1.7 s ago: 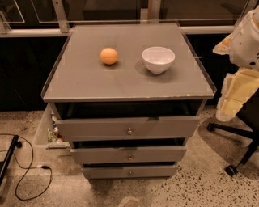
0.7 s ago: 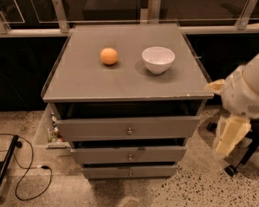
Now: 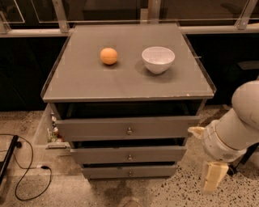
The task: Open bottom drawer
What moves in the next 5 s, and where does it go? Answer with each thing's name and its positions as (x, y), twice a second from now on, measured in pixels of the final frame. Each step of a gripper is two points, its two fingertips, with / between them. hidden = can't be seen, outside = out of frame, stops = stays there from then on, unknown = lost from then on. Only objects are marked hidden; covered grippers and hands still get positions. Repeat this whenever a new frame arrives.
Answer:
robot gripper: (188, 130)/(207, 192) (188, 132)/(206, 194) (187, 139)/(201, 197) (187, 150)/(195, 200) (187, 161)/(189, 203) (184, 162)/(188, 205) (176, 164)/(182, 205) (168, 165)/(176, 205) (166, 164)/(173, 205) (164, 163)/(171, 203) (162, 164)/(168, 202)

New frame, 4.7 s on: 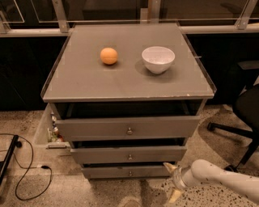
robot gripper: (164, 163)/(170, 203) (161, 164)/(167, 202) (158, 165)/(164, 202) (157, 165)/(161, 200) (159, 163)/(160, 194) (158, 163)/(159, 194) (156, 163)/(155, 192) (156, 163)/(155, 192) (156, 163)/(154, 188) (155, 164)/(152, 181) (152, 167)/(152, 178)

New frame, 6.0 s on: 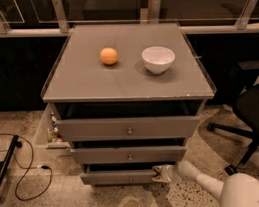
gray drawer with metal knob: (129, 171) (129, 172) (129, 172) (129, 173) (129, 175) (129, 177) stops
robot gripper: (152, 167)/(152, 179) (152, 168)/(153, 183) (153, 168)/(153, 180) (154, 171)/(154, 182) (155, 174)/(155, 185) (156, 176)/(155, 188) (156, 176)/(155, 188) (160, 177)/(164, 202) (163, 180)/(168, 205) (165, 184)/(170, 205) (162, 180)/(169, 205)

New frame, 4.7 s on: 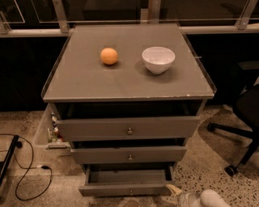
robot gripper: (166, 185)/(170, 205) (160, 178)/(169, 205) (158, 175)/(168, 205) (158, 172)/(165, 205) (158, 169)/(163, 204) (157, 174)/(160, 199) (156, 180)/(157, 192) (157, 177)/(160, 198) (158, 175)/(163, 203) (160, 177)/(166, 205) (162, 185)/(167, 205)

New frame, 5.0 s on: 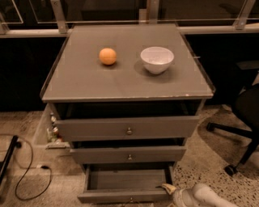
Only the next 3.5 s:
gray drawer with metal knob: (129, 182) (130, 184) (130, 187) (130, 188) (130, 189) stops
robot gripper: (162, 185)/(167, 205) (162, 189)/(164, 203) (163, 194)/(165, 205) (163, 195)/(165, 205) (164, 197)/(166, 205) (165, 197)/(167, 205) (166, 198)/(167, 205) (165, 190)/(170, 205)

